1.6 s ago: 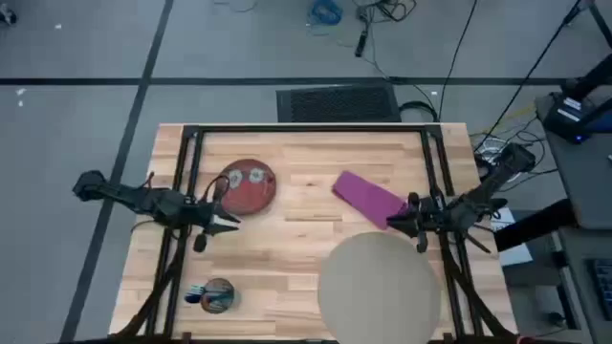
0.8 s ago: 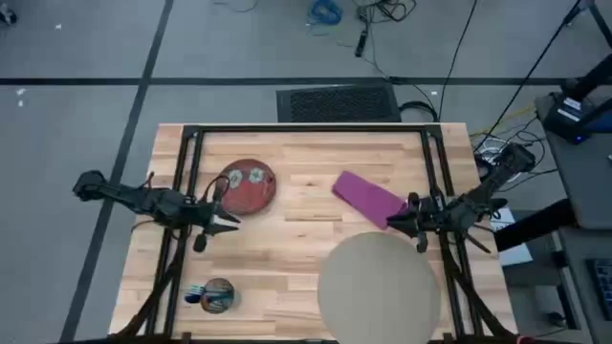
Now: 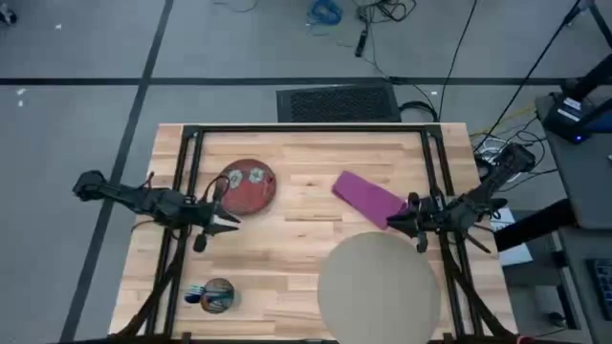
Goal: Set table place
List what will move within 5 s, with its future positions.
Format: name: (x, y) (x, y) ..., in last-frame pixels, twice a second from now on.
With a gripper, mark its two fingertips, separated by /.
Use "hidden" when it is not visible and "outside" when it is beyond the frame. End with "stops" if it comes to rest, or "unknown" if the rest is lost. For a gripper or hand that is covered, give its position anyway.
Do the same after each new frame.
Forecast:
left gripper: (241, 222)/(239, 228) (241, 222)/(239, 228) (241, 222)/(239, 228) (241, 222)/(239, 228) (241, 218)/(240, 224) (242, 214)/(241, 221) (241, 207)/(241, 214) (240, 199)/(241, 206) (231, 183)/(232, 190) (229, 198)/(225, 207) (223, 239)/(212, 247)
right gripper: (386, 219)/(387, 224) (386, 219)/(387, 224) (386, 219)/(387, 224) (386, 219)/(387, 224) (386, 218)/(387, 223) (385, 217)/(386, 222) (386, 216)/(387, 221) (386, 215)/(387, 221) (400, 191)/(401, 199) (395, 203)/(396, 210) (377, 233)/(378, 239)

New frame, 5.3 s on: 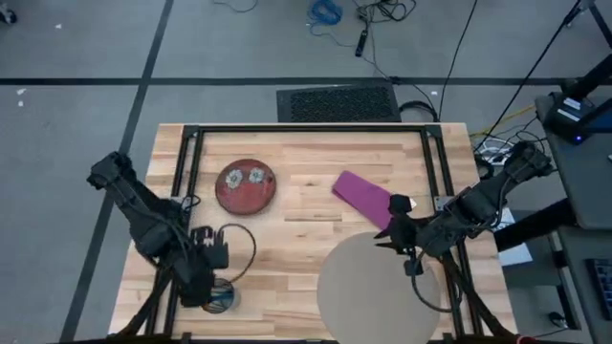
clear cup with cutlery: (219, 296) (219, 296) (219, 296) (219, 296) (228, 287) (247, 261) (271, 236) (295, 213) (296, 189) (297, 165) (295, 143)
left gripper: (217, 274)/(201, 279) (220, 283)/(204, 288) (223, 288)/(208, 291) (224, 286)/(216, 288) (233, 277)/(227, 278) (251, 250)/(246, 252) (273, 224)/(267, 226) (295, 200)/(290, 201) (297, 176)/(291, 176) (299, 152)/(293, 152) (298, 131)/(292, 131)
right gripper: (374, 238)/(375, 245) (373, 243)/(374, 250) (373, 250)/(375, 257) (372, 252)/(374, 259) (372, 252)/(374, 259) (367, 258)/(369, 264) (365, 264)/(366, 270) (362, 270)/(363, 276) (352, 269)/(353, 274) (341, 267)/(343, 273) (331, 264)/(333, 270)

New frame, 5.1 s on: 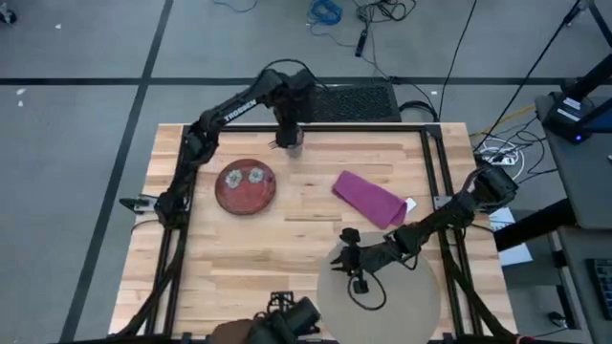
clear cup with cutlery: (293, 141) (275, 133) (269, 129) (265, 132) (266, 132) (265, 131) stops
left gripper: (295, 129)/(290, 129) (277, 120)/(272, 120) (271, 117)/(265, 117) (267, 120)/(261, 120) (269, 120)/(263, 120) (268, 119)/(261, 119) (269, 118)/(258, 119) (269, 115)/(255, 116) (270, 115)/(255, 117) (277, 123)/(261, 122) (318, 218)/(302, 211)
right gripper: (330, 263)/(332, 269) (329, 263)/(330, 269) (329, 265)/(330, 270) (329, 265)/(330, 270) (329, 265)/(330, 271) (329, 266)/(330, 271) (329, 266)/(330, 271) (329, 266)/(330, 271) (330, 265)/(331, 271) (333, 265)/(335, 270) (355, 274)/(357, 281)

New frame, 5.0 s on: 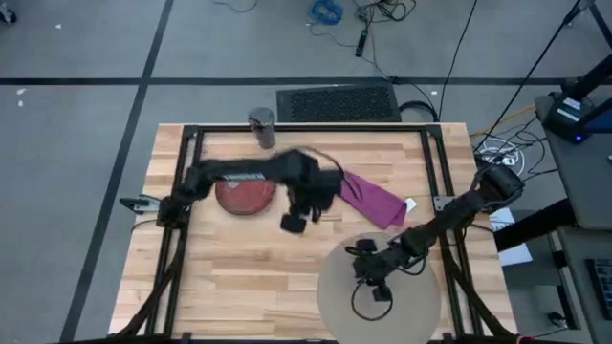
round beige placemat: (379, 291) (379, 291) (379, 291) (378, 291) (373, 291) (361, 288) (368, 286) stops
left gripper: (318, 218)/(302, 211) (332, 264)/(324, 256) (338, 284)/(325, 276) (339, 278)/(330, 272) (336, 271)/(332, 268) (331, 260)/(328, 257) (339, 253)/(335, 251) (346, 250)/(342, 249) (349, 248)/(345, 249) (342, 252)/(340, 255) (337, 263)/(335, 266)
right gripper: (355, 274)/(357, 281) (377, 275)/(379, 284) (392, 281)/(395, 290) (392, 281)/(395, 290) (387, 277)/(390, 286) (373, 257)/(375, 267) (364, 245)/(366, 254) (364, 244)/(366, 253) (363, 241)/(365, 250) (358, 229)/(363, 237) (358, 220)/(363, 228)

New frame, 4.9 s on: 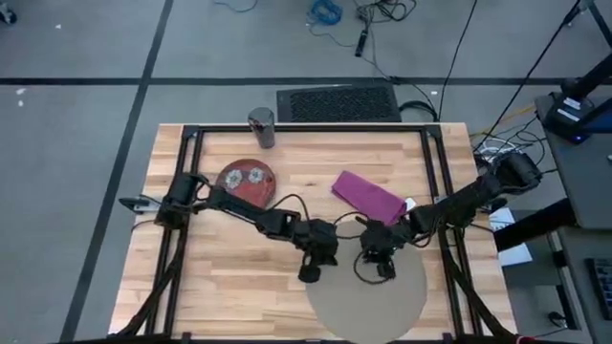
round beige placemat: (366, 282) (366, 282) (360, 282) (339, 269) (332, 258) (328, 258) (323, 261) (319, 263) stops
left gripper: (338, 263)/(336, 266) (334, 262)/(332, 265) (331, 258)/(329, 262) (306, 235)/(305, 238) (295, 235)/(294, 238) (293, 238)/(292, 241) (292, 240)/(291, 243) (292, 241)/(291, 244) (290, 240)/(289, 243) (278, 227)/(277, 234) (251, 203)/(248, 215)
right gripper: (356, 217)/(361, 226) (367, 233)/(371, 239) (371, 245)/(374, 249) (353, 217)/(355, 220) (344, 194)/(346, 197) (338, 195)/(340, 197) (333, 200)/(334, 203) (327, 206)/(329, 208) (321, 207)/(323, 209) (313, 198)/(316, 202) (309, 180)/(311, 184)

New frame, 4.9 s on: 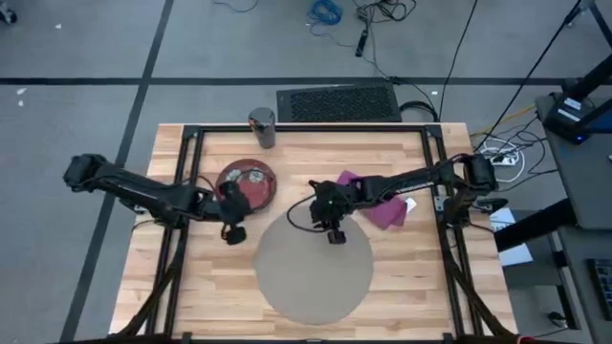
red plate with white flowers: (245, 186) (245, 186) (246, 186) (246, 184) (248, 180) (256, 186) (270, 197) (285, 218) (300, 242) (308, 254) (315, 264)
left gripper: (252, 203)/(250, 216) (245, 204)/(241, 211) (237, 206)/(233, 206) (233, 204)/(229, 199) (234, 197)/(232, 194) (241, 203)/(238, 200) (250, 216)/(247, 213) (263, 235)/(260, 232) (277, 256)/(274, 253) (285, 265)/(282, 262) (292, 272)/(289, 269)
right gripper: (309, 181)/(311, 184) (308, 178)/(310, 182) (308, 175)/(310, 179) (308, 175)/(309, 179) (307, 178)/(309, 182) (308, 179)/(310, 183) (313, 182)/(315, 186) (334, 178)/(335, 182) (358, 172)/(359, 176) stops

